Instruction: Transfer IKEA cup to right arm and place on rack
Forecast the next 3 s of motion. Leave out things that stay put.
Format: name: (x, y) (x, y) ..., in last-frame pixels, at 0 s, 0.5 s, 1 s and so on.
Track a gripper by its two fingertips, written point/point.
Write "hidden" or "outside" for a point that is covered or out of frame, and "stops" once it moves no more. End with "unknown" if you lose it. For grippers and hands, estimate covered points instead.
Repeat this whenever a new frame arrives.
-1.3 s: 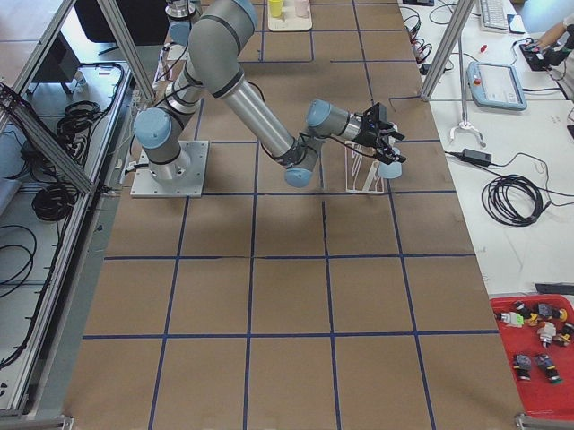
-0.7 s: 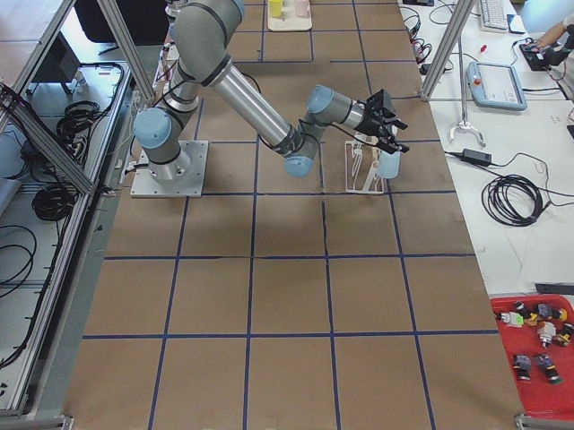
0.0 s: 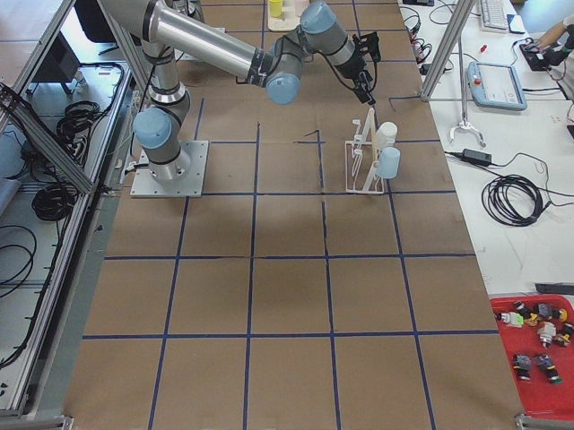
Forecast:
robot's right gripper: (369, 81)/(371, 102) (331, 68)/(330, 88) (305, 62)/(303, 80) (298, 54)/(295, 73) stops

